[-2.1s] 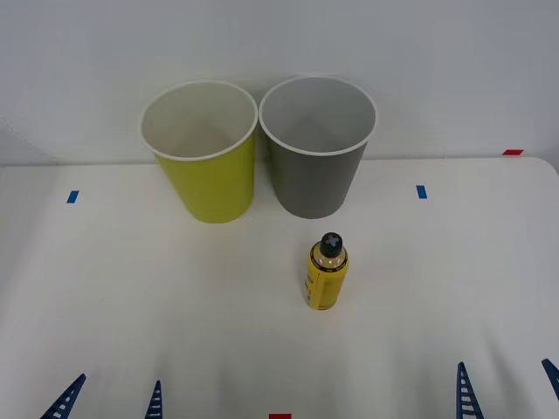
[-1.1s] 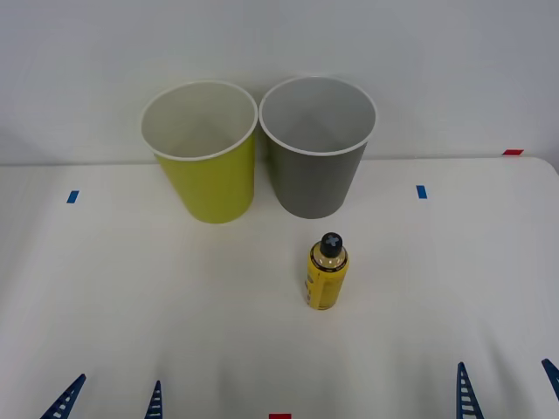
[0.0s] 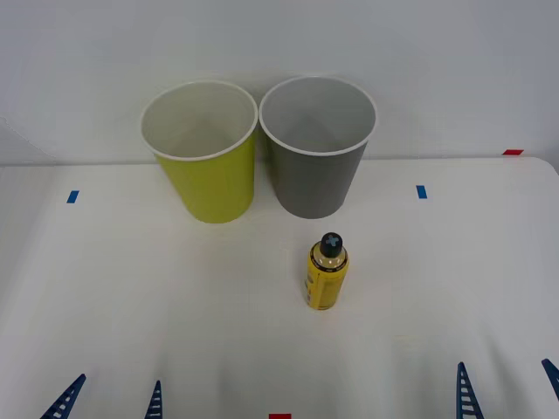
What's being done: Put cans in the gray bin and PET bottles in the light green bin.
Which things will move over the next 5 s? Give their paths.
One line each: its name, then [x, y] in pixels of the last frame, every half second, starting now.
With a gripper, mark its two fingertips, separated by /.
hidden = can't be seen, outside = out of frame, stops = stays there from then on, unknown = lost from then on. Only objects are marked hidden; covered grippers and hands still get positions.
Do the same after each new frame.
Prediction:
yellow bottle with black cap: [327, 273] [327, 273] [327, 273] [327, 273] [327, 273] [327, 273] [327, 273] [327, 273] [330, 272] [328, 268] [325, 252]
robot's right gripper: [465, 366]/[542, 362] [465, 366]/[542, 362] [465, 366]/[542, 362] [467, 374]/[544, 365] [383, 375]/[443, 343] [336, 330]/[392, 298] [322, 311]/[377, 280] [300, 286]/[354, 257] [296, 262]/[343, 239] [314, 251]/[324, 247] [311, 232]/[321, 227]

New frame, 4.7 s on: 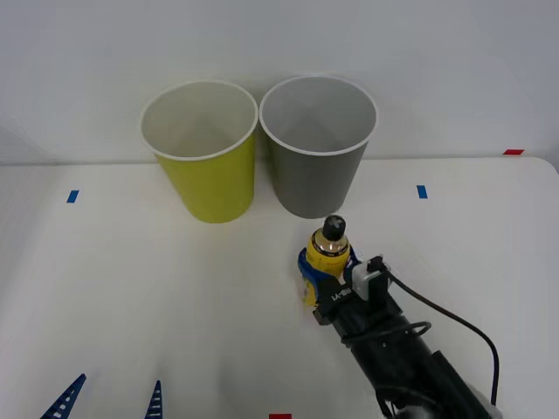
yellow bottle with black cap: [325, 264] [325, 241] [321, 214] [307, 183] [279, 133] [225, 82] [193, 55] [176, 45] [175, 60] [201, 152] [197, 157]
robot's right gripper: [309, 242]/[318, 238] [313, 223]/[323, 218] [302, 201]/[311, 195] [290, 181]/[300, 175] [255, 117]/[267, 109] [184, 61]/[196, 55] [156, 20]/[168, 14] [140, 27]/[152, 21] [124, 29]/[167, 4] [131, 42]/[195, 4] [218, 105]/[280, 63]

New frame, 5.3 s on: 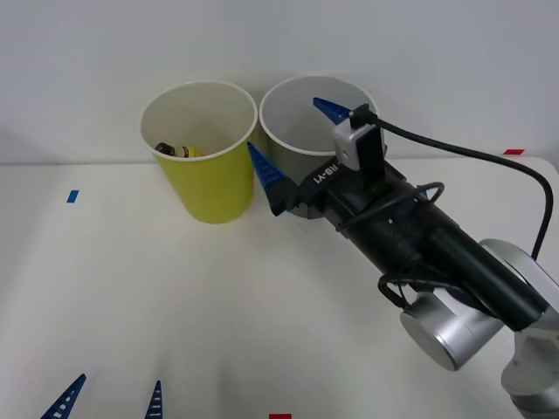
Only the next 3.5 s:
robot's right gripper: [253, 147]/[314, 106] [294, 204]/[356, 168] [323, 244]/[383, 218] [348, 285]/[409, 262] [391, 335]/[455, 312] [426, 368]/[497, 354] [433, 374]/[506, 361] [433, 374]/[506, 361]

